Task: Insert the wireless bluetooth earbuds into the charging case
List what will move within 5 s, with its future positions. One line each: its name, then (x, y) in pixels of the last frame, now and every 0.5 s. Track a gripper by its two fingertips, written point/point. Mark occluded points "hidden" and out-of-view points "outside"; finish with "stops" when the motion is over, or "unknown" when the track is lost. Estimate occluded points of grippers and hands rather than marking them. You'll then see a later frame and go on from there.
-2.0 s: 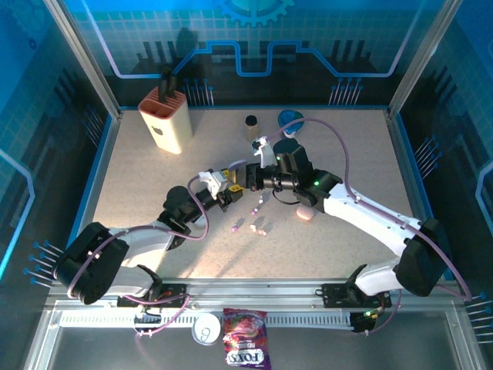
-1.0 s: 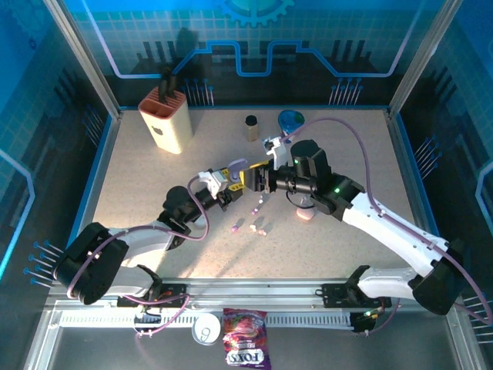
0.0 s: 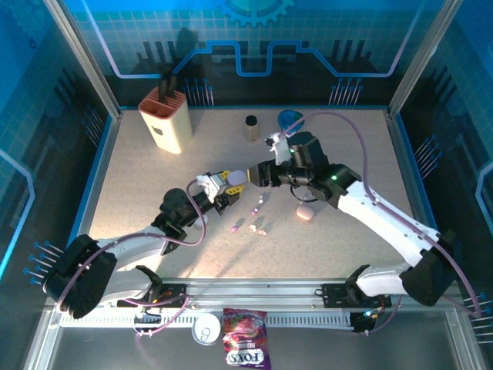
lavender-blue charging case: (237, 178) (242, 177) (244, 177) (257, 179) (271, 184) (270, 183) (272, 183) (272, 183) (272, 183) (272, 183) hidden
robot's left gripper: (236, 176)/(242, 184) (244, 174)/(250, 182) (248, 173)/(253, 182) (242, 167)/(257, 192) (227, 174)/(246, 193) (213, 179)/(236, 194) (205, 179)/(228, 190) (205, 190)/(223, 199) (205, 195)/(218, 201) (208, 196)/(216, 200) (229, 187)/(235, 193)
robot's right gripper: (250, 172)/(261, 168) (250, 178)/(256, 180) (248, 174)/(249, 176) (258, 175)/(260, 177) (274, 181)/(278, 182) (269, 178)/(276, 181) (273, 169)/(288, 172) (286, 182)/(303, 184) (288, 184)/(304, 186) (286, 184)/(303, 187) (267, 186)/(282, 188)

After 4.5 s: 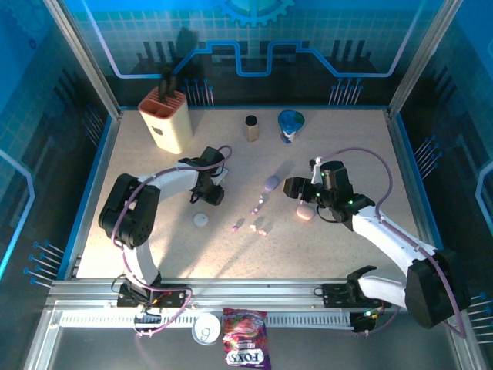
pink-purple charging case: hidden hidden (246, 196) (246, 196) (248, 190) (249, 184) (250, 181) (251, 178) (252, 180) stops
robot's left gripper: (208, 196)/(216, 200) (228, 187)/(234, 193) (243, 192)/(247, 201) (244, 193)/(248, 204) (237, 184)/(250, 206) (246, 175)/(256, 193) (253, 172)/(259, 185) (256, 175)/(260, 188) (257, 177)/(261, 189) stops
robot's right gripper: (287, 184)/(303, 187) (267, 186)/(282, 187) (250, 190)/(262, 192) (249, 193)/(252, 193) (254, 187)/(256, 189) (257, 177)/(257, 179) (259, 174)/(259, 176) (259, 176)/(259, 178) (260, 177)/(259, 179) (261, 179)/(261, 182) (261, 177)/(260, 184)

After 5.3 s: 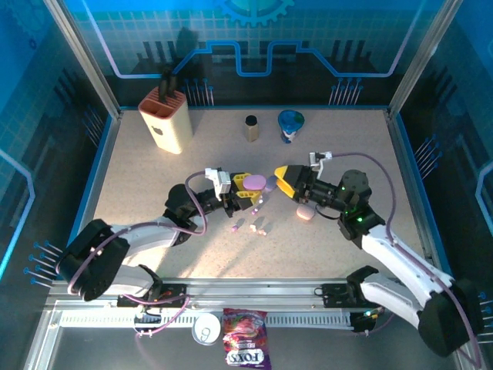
pink-purple charging case: (254, 183) (250, 190) (250, 191) (250, 190) (245, 172) (240, 154) (233, 143) (227, 145) (227, 152) (226, 155) (224, 157)
robot's left gripper: (257, 181)/(260, 190) (252, 188)/(255, 198) (251, 191)/(254, 200) (252, 193)/(255, 202) (254, 189)/(257, 198) (245, 154)/(250, 161) (235, 147)/(241, 153) (229, 149)/(236, 155) (228, 157)/(234, 163) (228, 158)/(235, 165) (226, 161)/(232, 168)
robot's right gripper: (277, 172)/(278, 181) (270, 191)/(288, 170) (255, 198)/(272, 171) (263, 177)/(284, 156) (276, 176)/(296, 159) (276, 188)/(296, 187) (256, 211)/(272, 210) (248, 205)/(256, 204) (255, 209)/(258, 209) (256, 216)/(263, 216) (248, 212)/(258, 210)

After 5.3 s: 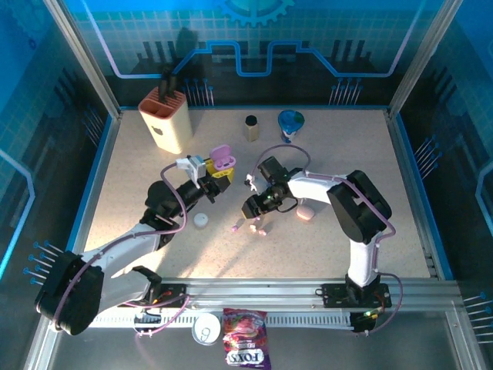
pink-purple charging case: (223, 158) (225, 159) (226, 160) (227, 161) (228, 162) (229, 162) (230, 162) (232, 162) (232, 161) (232, 161) (235, 167)
first purple earbud: (257, 217) hidden hidden hidden hidden (277, 218) (277, 218) (277, 218) hidden hidden hidden
robot's left gripper: (226, 161)/(232, 167) (228, 162)/(233, 169) (228, 163)/(233, 169) (228, 163)/(234, 169) (231, 165)/(237, 172) (232, 166)/(237, 172) (232, 167)/(238, 173) (235, 166)/(240, 172) stops
robot's right gripper: (245, 216)/(254, 212) (249, 218)/(256, 215) (254, 221)/(257, 220) (259, 218)/(262, 217) (273, 216)/(276, 217) (273, 212)/(280, 214) (273, 211)/(281, 212) (273, 211)/(279, 212) (271, 216)/(276, 216) (272, 217)/(275, 217) (280, 209)/(283, 208)

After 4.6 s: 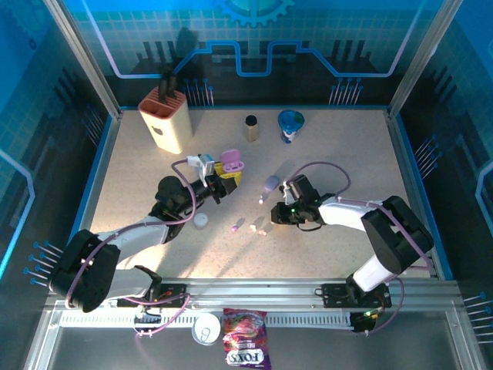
pink-purple charging case: (232, 161) (236, 168) (243, 181) (249, 193) (248, 192) (249, 188) (236, 172) (221, 162) (217, 162) stops
first purple earbud: hidden hidden hidden (254, 195) (252, 196) (253, 194) (241, 177) (227, 165) (222, 165) stops
second purple earbud: (235, 228) (235, 228) (235, 228) (235, 228) (235, 228) (235, 228) (235, 228) (235, 228) (236, 227) (237, 226) (245, 225)
robot's left gripper: (235, 166)/(240, 172) (238, 172)/(243, 179) (248, 189)/(251, 198) (251, 196)/(253, 205) (251, 195)/(253, 204) (252, 192)/(254, 201) (238, 176)/(242, 183) (224, 164)/(230, 170) (216, 162)/(222, 168) stops
robot's right gripper: (273, 217)/(276, 218) (281, 205)/(284, 204) (270, 192)/(272, 190) (257, 193)/(259, 190) (256, 196)/(258, 193) (256, 197)/(263, 187) (271, 201)/(281, 196) (241, 219)/(251, 217) (231, 223)/(238, 222) (235, 224)/(236, 224) (253, 212)/(254, 212)

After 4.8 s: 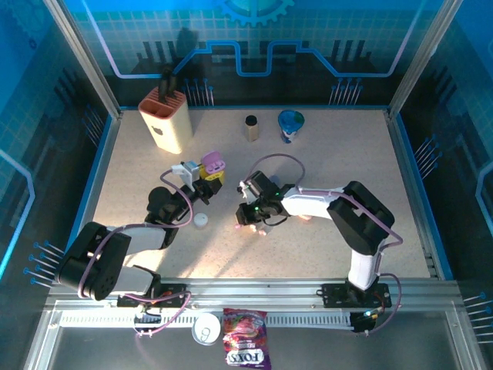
pink-purple charging case: (213, 163) (214, 164) (215, 165) (217, 166) (217, 166) (216, 165) (214, 163) (213, 163) (214, 164) (217, 167) (228, 175)
first purple earbud: (219, 166) (220, 167) (221, 168) (222, 169) (223, 170) (221, 168) (219, 166) (219, 166) (219, 167) (222, 170) (233, 179)
second purple earbud: (238, 226) (255, 225) (271, 223) (281, 223) hidden hidden hidden hidden hidden hidden (265, 203)
robot's left gripper: (216, 166)/(222, 171) (217, 167)/(223, 172) (218, 168)/(224, 174) (220, 169)/(226, 175) (221, 170)/(226, 175) (220, 169)/(225, 174) (216, 166)/(222, 171) (216, 167)/(222, 172) (216, 167)/(222, 172) (219, 171)/(225, 176) (228, 177)/(234, 183)
robot's right gripper: (239, 220)/(240, 220) (280, 216)/(281, 216) (280, 215)/(290, 216) (276, 214)/(283, 214) (276, 221)/(283, 221) (278, 220)/(290, 218) (274, 224)/(282, 218) (276, 226)/(280, 222) (278, 225)/(281, 223) (280, 218)/(283, 217) (271, 207)/(273, 208)

